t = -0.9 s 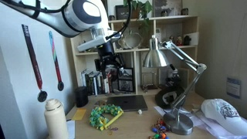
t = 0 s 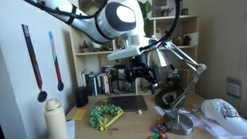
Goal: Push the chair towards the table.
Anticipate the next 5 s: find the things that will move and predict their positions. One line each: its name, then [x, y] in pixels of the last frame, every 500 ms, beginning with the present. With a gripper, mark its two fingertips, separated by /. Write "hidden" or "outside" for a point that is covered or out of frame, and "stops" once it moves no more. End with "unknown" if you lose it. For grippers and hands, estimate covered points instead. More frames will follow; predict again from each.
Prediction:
black chair: hidden hidden hidden hidden hidden hidden hidden hidden [212, 135] [205, 134] [205, 134]
gripper: [153, 93]/[134, 91] [197, 116]/[172, 110] outside/[213, 137] outside outside outside outside outside outside/[150, 130] [152, 120]/[137, 108] [161, 103]/[143, 93]

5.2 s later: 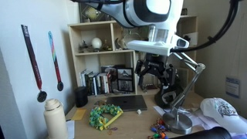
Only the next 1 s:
gripper: [160, 94]/[141, 85] [139, 72]/[121, 69] [135, 71]/[117, 68]

